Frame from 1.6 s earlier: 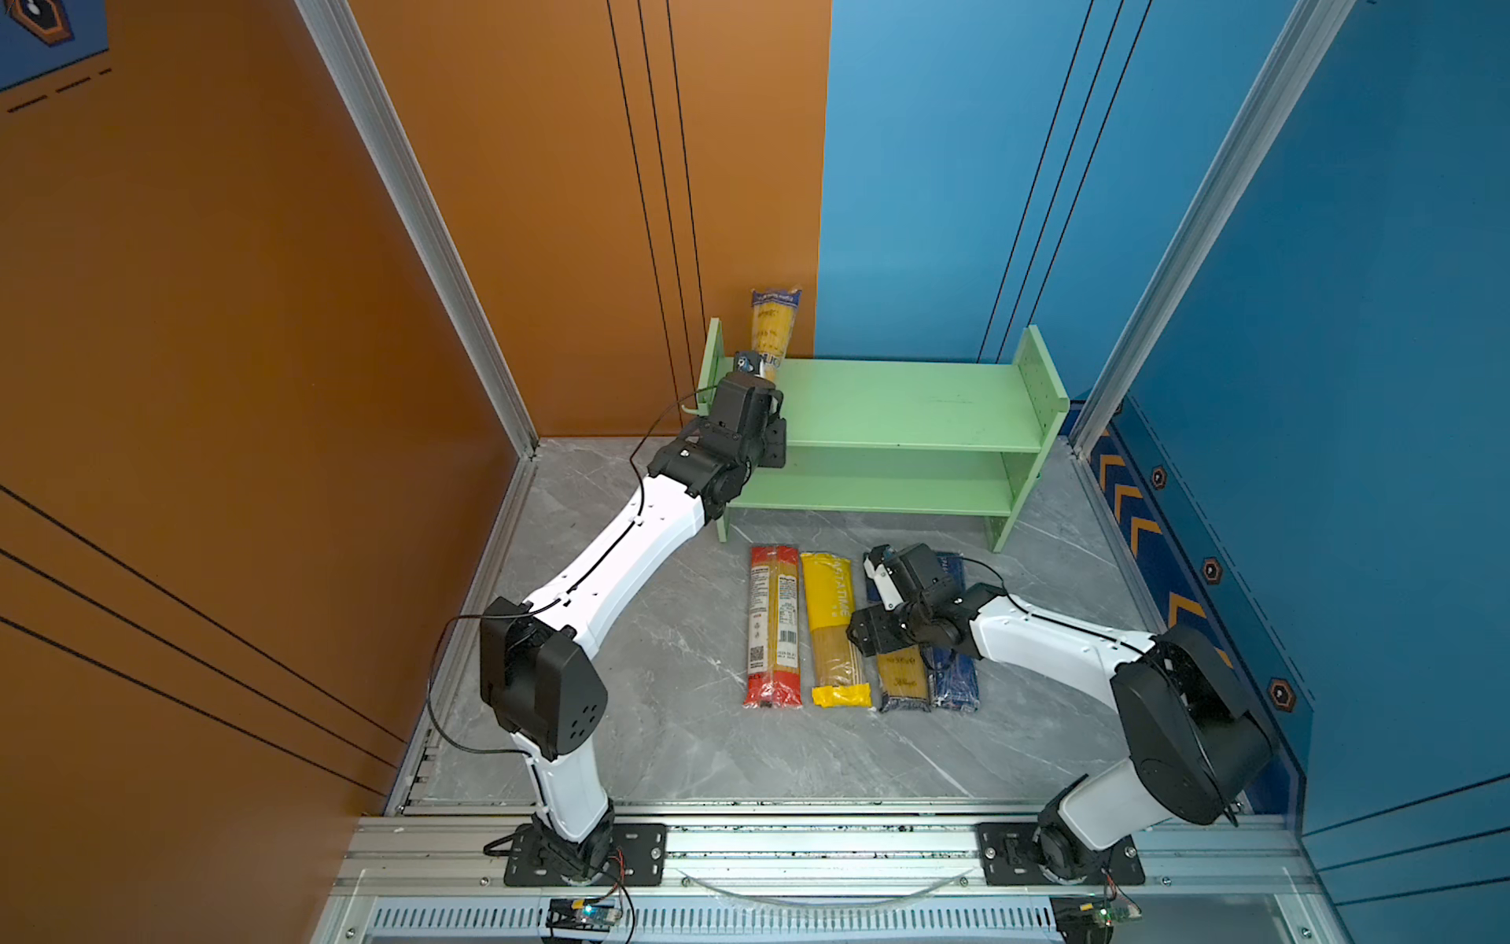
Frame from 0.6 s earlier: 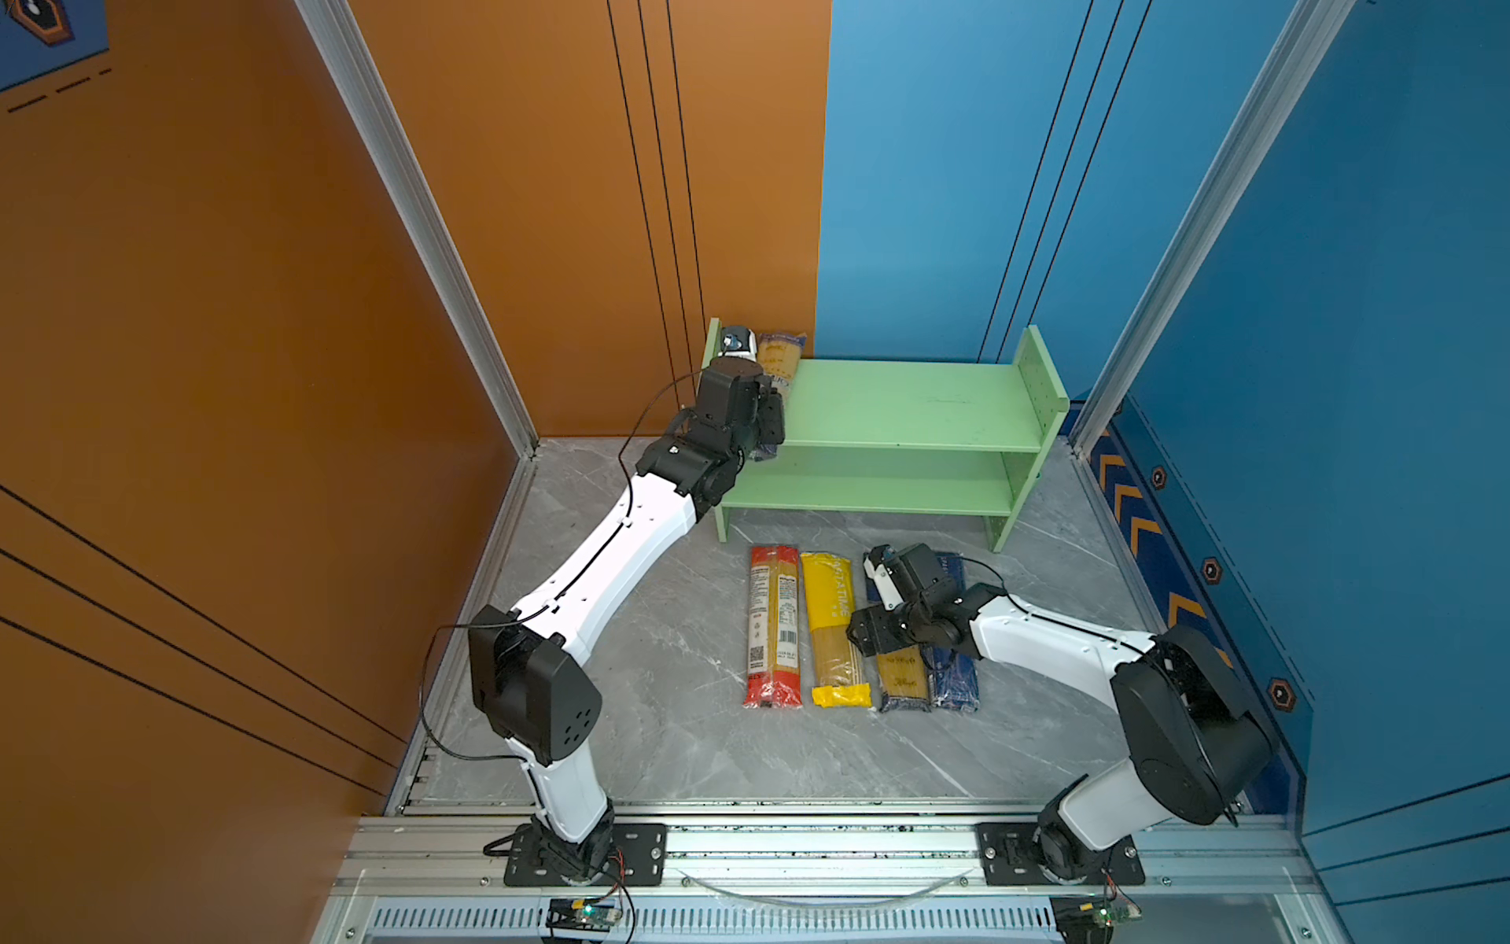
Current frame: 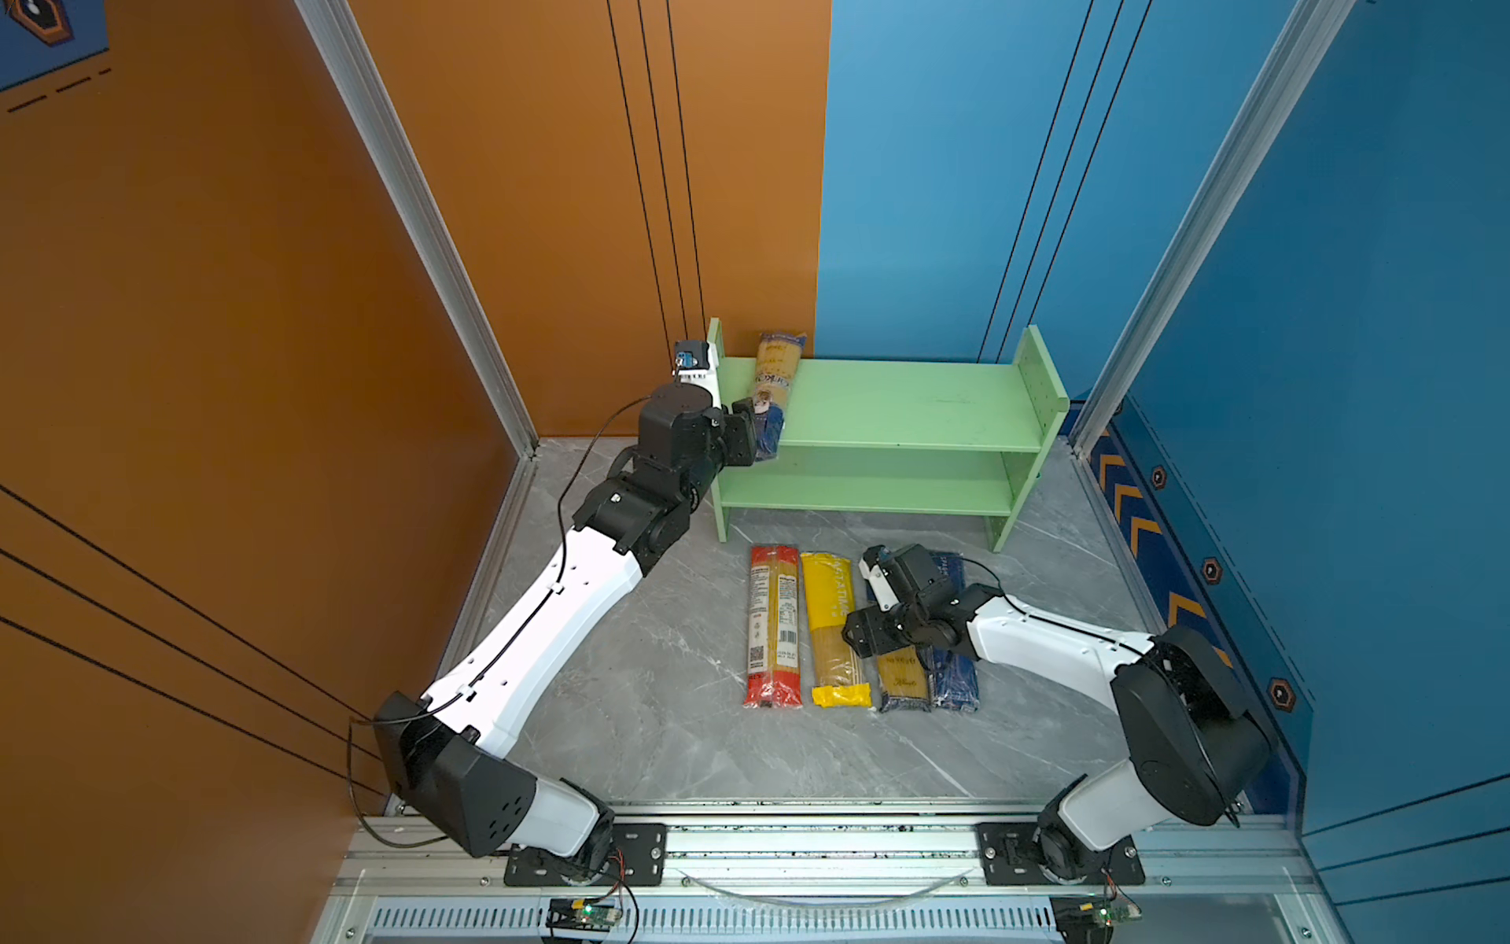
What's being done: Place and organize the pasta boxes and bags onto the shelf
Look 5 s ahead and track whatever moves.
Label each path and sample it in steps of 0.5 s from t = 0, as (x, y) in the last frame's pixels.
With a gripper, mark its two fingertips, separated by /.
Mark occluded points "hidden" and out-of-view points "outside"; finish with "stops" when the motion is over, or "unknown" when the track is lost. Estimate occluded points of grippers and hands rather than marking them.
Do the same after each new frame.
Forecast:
robot's left gripper: (713, 404)/(751, 403) (697, 492)/(734, 491) (693, 591)/(737, 590) (688, 621)/(736, 617) (700, 636)/(747, 632) (707, 643)/(755, 641) (712, 647)/(759, 646) (722, 653)/(770, 654) (733, 661)/(785, 666) stops
robot's right gripper: (846, 635)/(890, 621) (837, 635)/(881, 619) (826, 630)/(871, 611) (820, 627)/(868, 609) (815, 624)/(863, 607) (799, 623)/(846, 606) (788, 622)/(835, 605) (782, 625)/(829, 606) (821, 599)/(874, 584) (838, 604)/(892, 590) (839, 605)/(893, 591)

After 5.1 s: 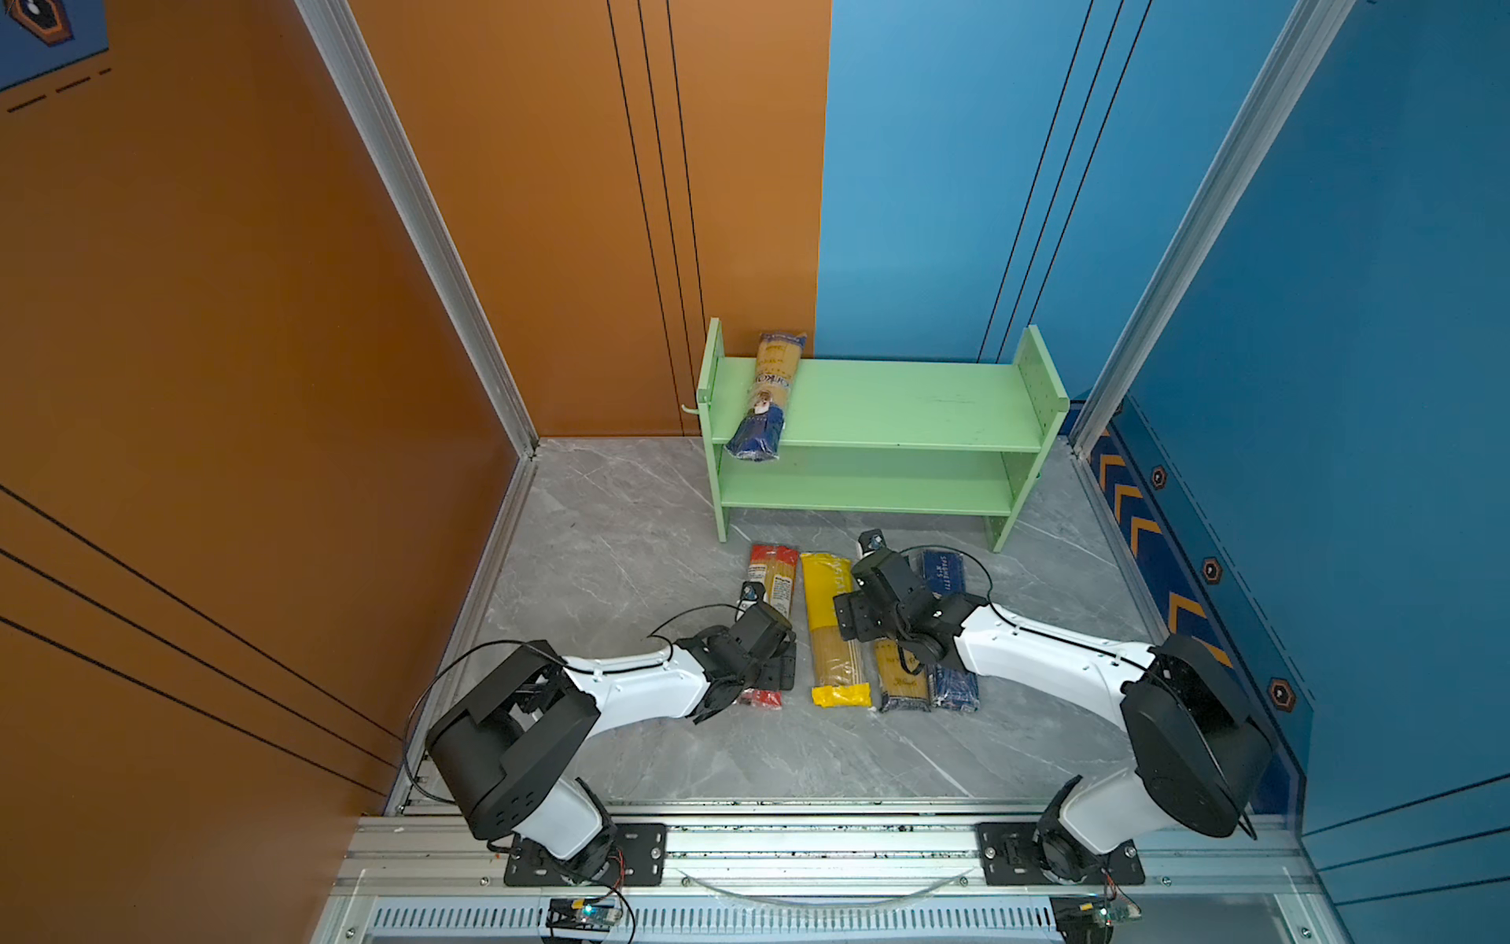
robot's left gripper: (738, 653)/(790, 659) (734, 657)/(785, 664) (727, 665)/(780, 671) (724, 669)/(777, 675) (730, 669)/(771, 673) (740, 668)/(765, 670) (741, 667)/(764, 669) (741, 668)/(762, 669) (737, 673)/(755, 674) stops

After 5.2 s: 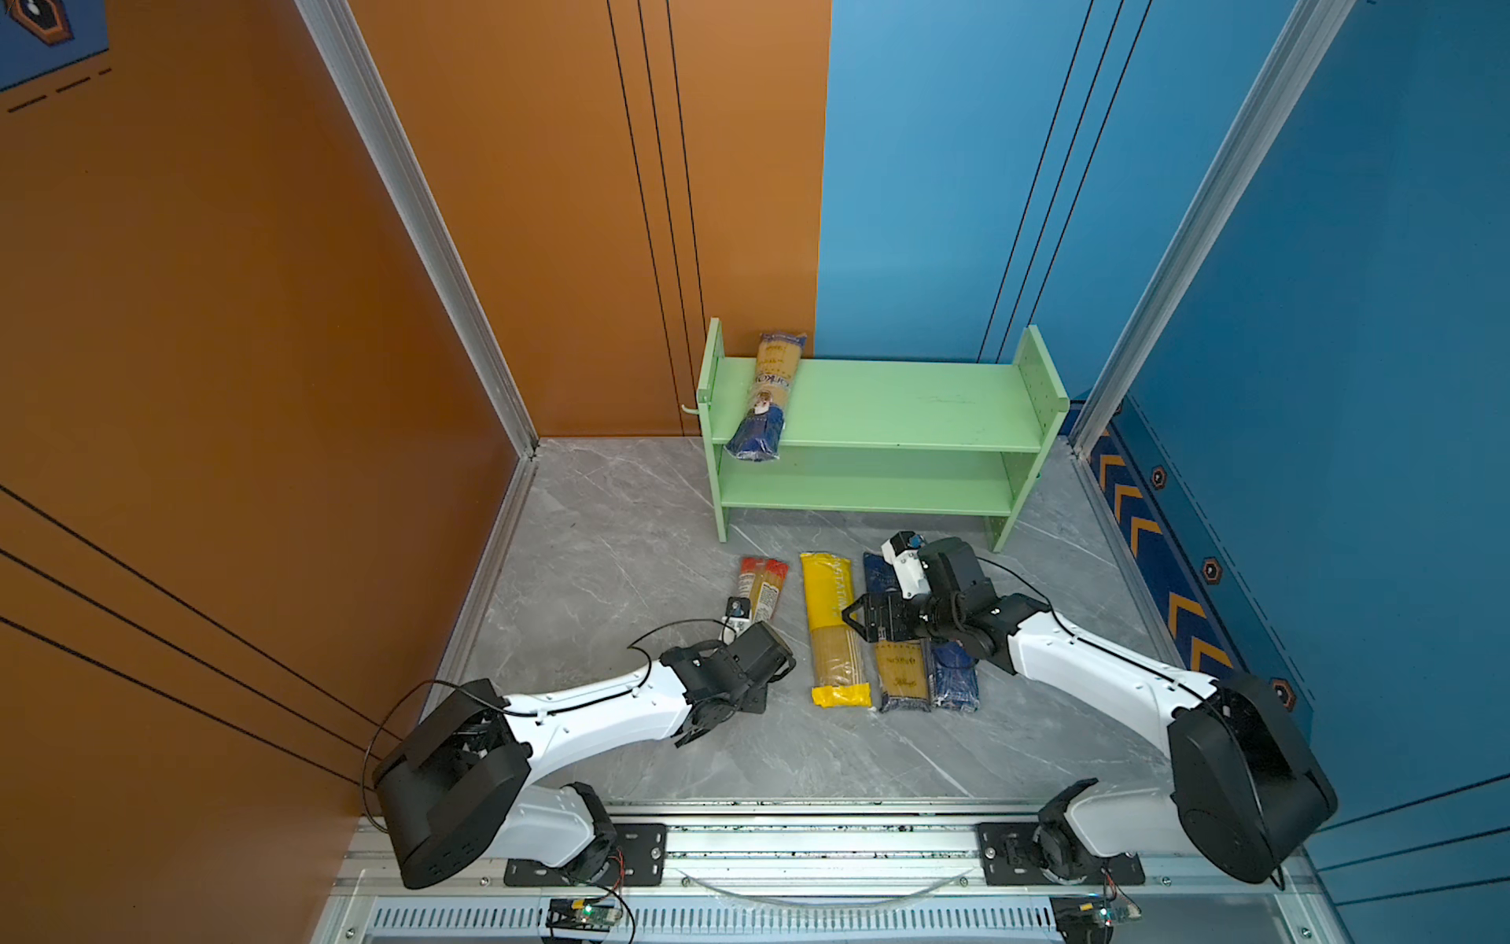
red spaghetti bag: (748, 635) (748, 635) (750, 623) (772, 606) (798, 582) (825, 538) (851, 482) (859, 420) (865, 378) stops
robot's left gripper: (733, 674)/(749, 676) (731, 675)/(747, 677) (729, 664)/(745, 666) (747, 651)/(764, 655) (766, 636)/(783, 641) (796, 608)/(813, 613) (826, 555)/(844, 561) (835, 481)/(854, 483) (848, 433)/(866, 433) (855, 417)/(872, 417) (847, 421)/(864, 421)
robot's right gripper: (847, 615)/(891, 610) (863, 611)/(907, 609) (872, 613)/(916, 613) (883, 613)/(927, 616) (889, 615)/(934, 619) (891, 619)/(935, 623) stops

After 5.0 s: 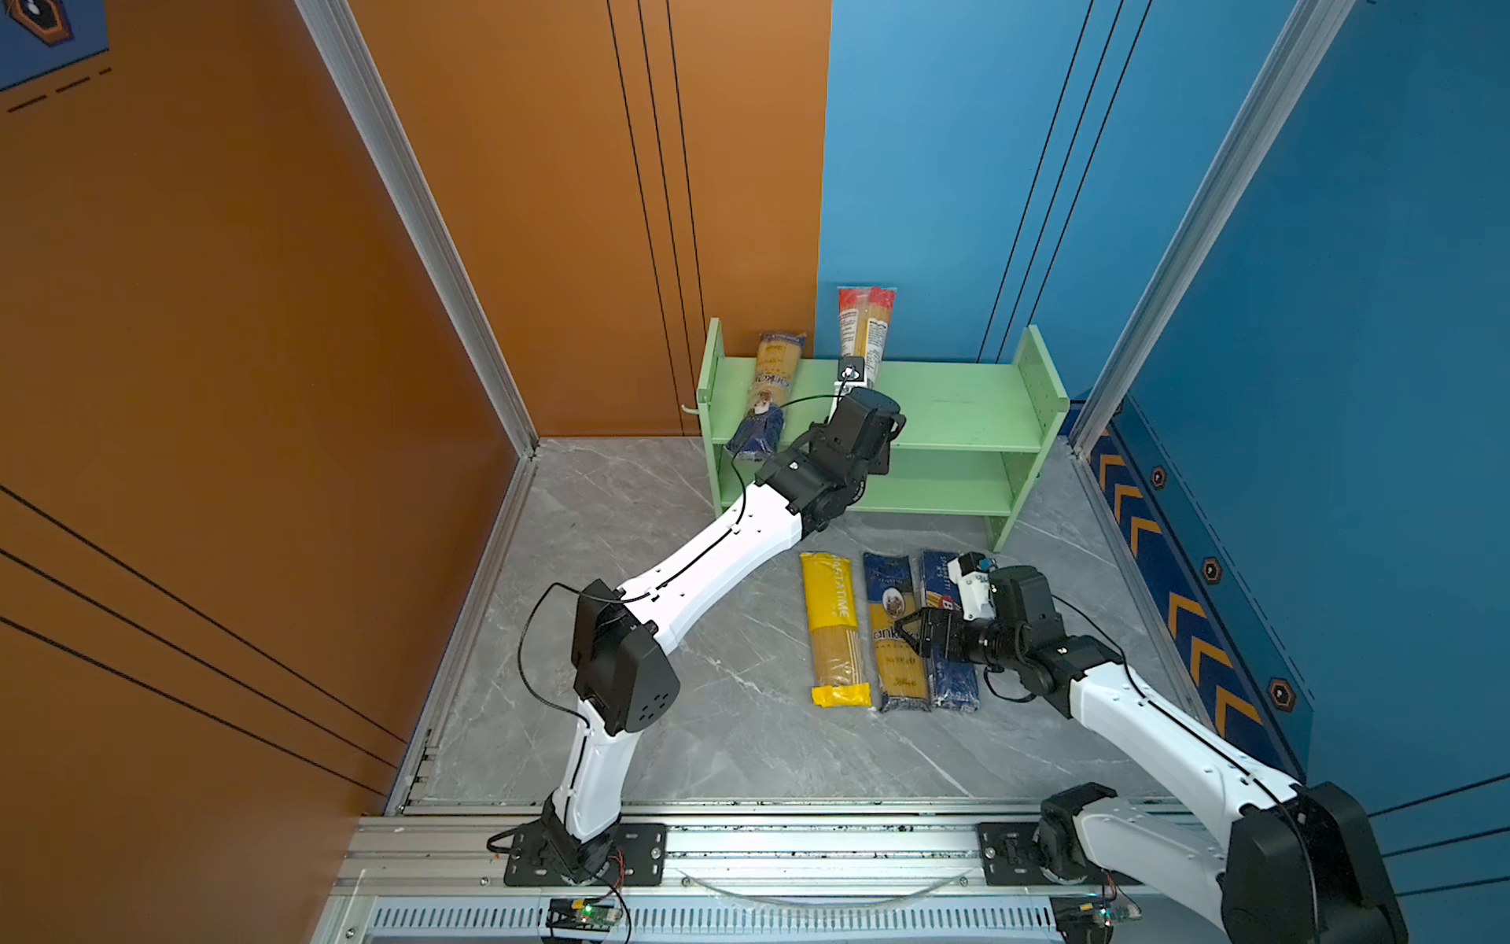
robot's left gripper: (847, 421)/(864, 421) (844, 415)/(861, 415) (846, 420)/(863, 421) (848, 422)/(864, 422) (851, 401)/(874, 400) (854, 394)/(877, 393) (854, 395)/(880, 392) (848, 395)/(877, 392) (837, 409)/(866, 407) (819, 433)/(848, 431) (797, 493)/(831, 493)

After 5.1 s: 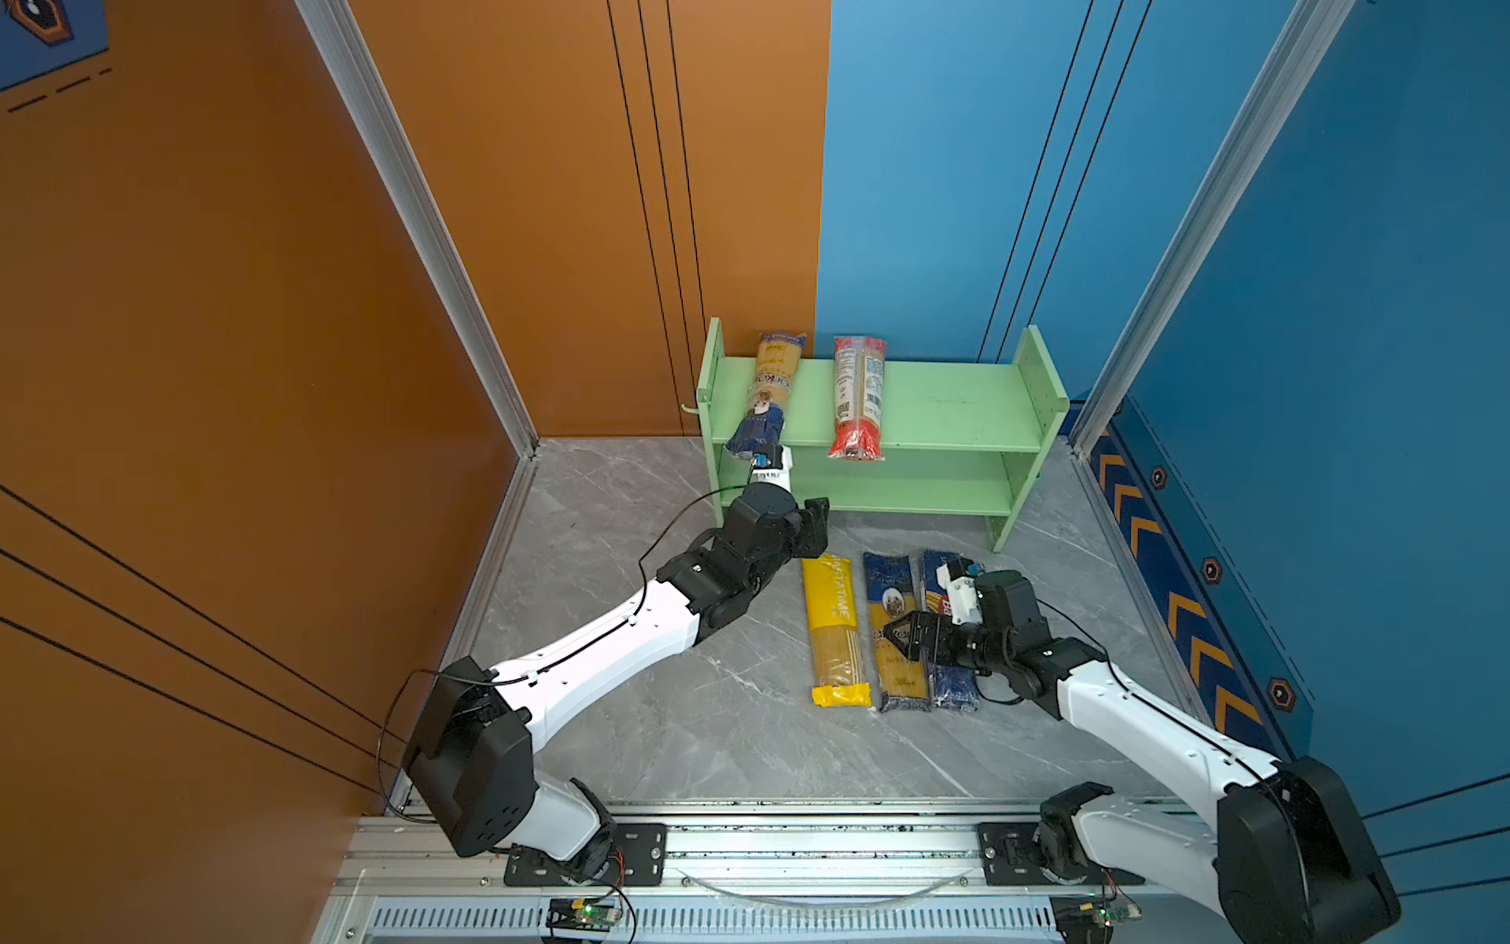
robot's left gripper: (792, 503)/(827, 503) (775, 540)/(810, 540) (767, 572)/(810, 573) (742, 600)/(795, 599) (737, 610)/(792, 613) (729, 615)/(783, 618) (725, 626)/(777, 630) stops
robot's right gripper: (888, 631)/(931, 638) (877, 635)/(921, 640) (865, 635)/(910, 638) (851, 633)/(895, 635) (842, 631)/(885, 632) (830, 634)/(875, 632) (818, 645)/(863, 642) (813, 644)/(860, 642) (807, 653)/(857, 647) (807, 664)/(858, 655) (810, 671)/(855, 662)

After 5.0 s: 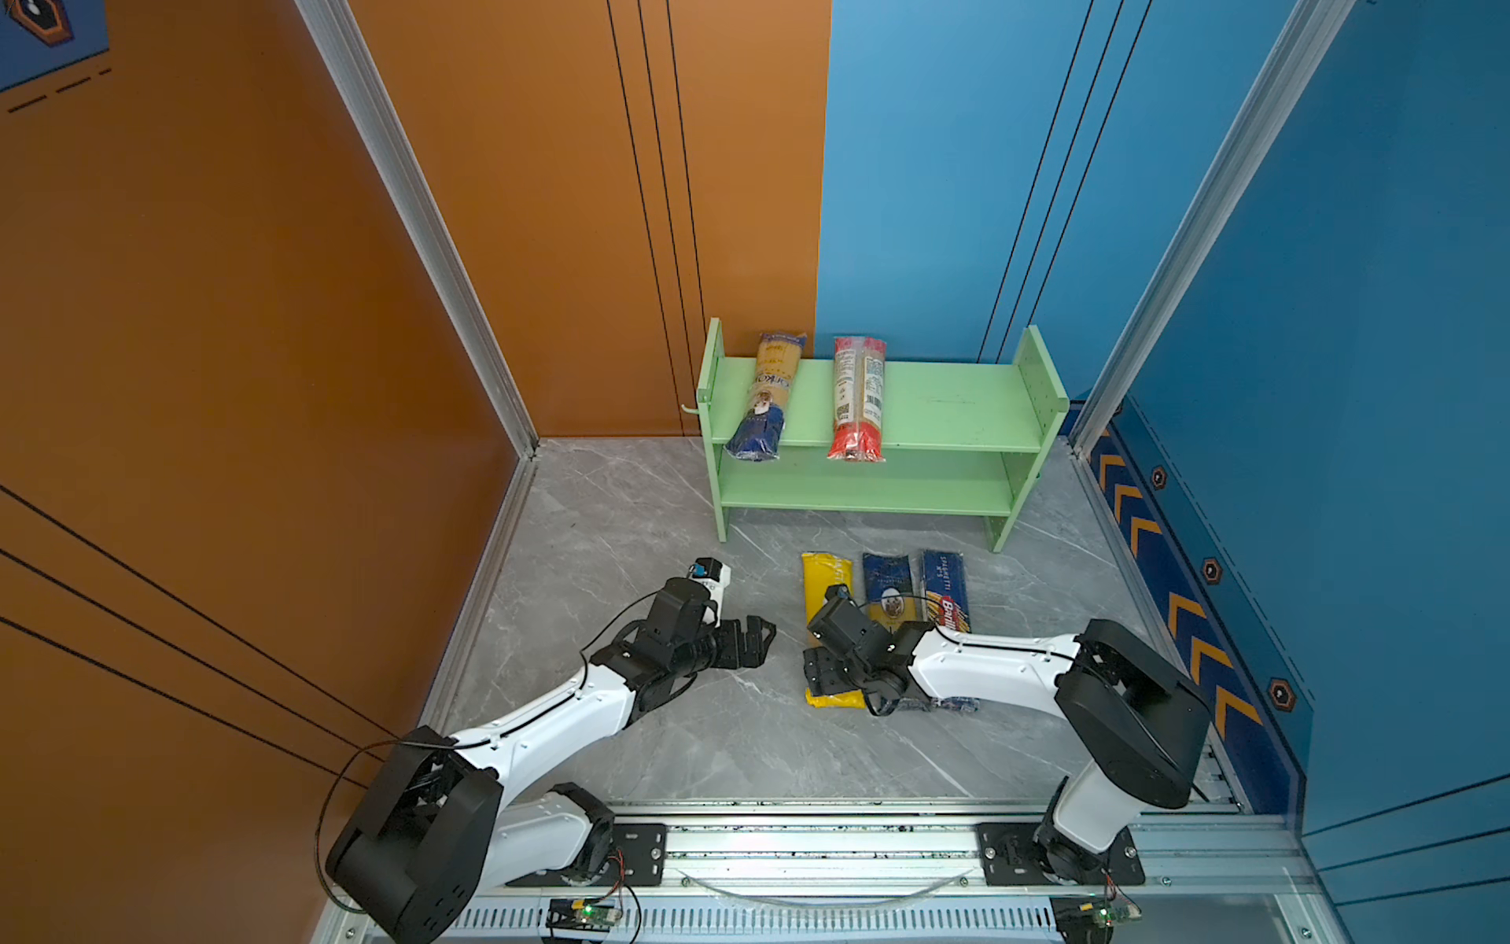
yellow spaghetti bag: (833, 628) (833, 628) (826, 630) (839, 639) (862, 640) (891, 619) (939, 594) (987, 566) (1007, 511) (1004, 460) (992, 412)
robot's right gripper: (809, 671)/(856, 661) (819, 670)/(851, 664) (827, 666)/(844, 663) (841, 672)/(858, 669) (863, 673)/(880, 671) (889, 649)/(906, 650) (941, 632)/(959, 633) (985, 609)/(1005, 612) (1006, 555)/(1027, 558) (1008, 494)/(1029, 497) (985, 450)/(1004, 453)

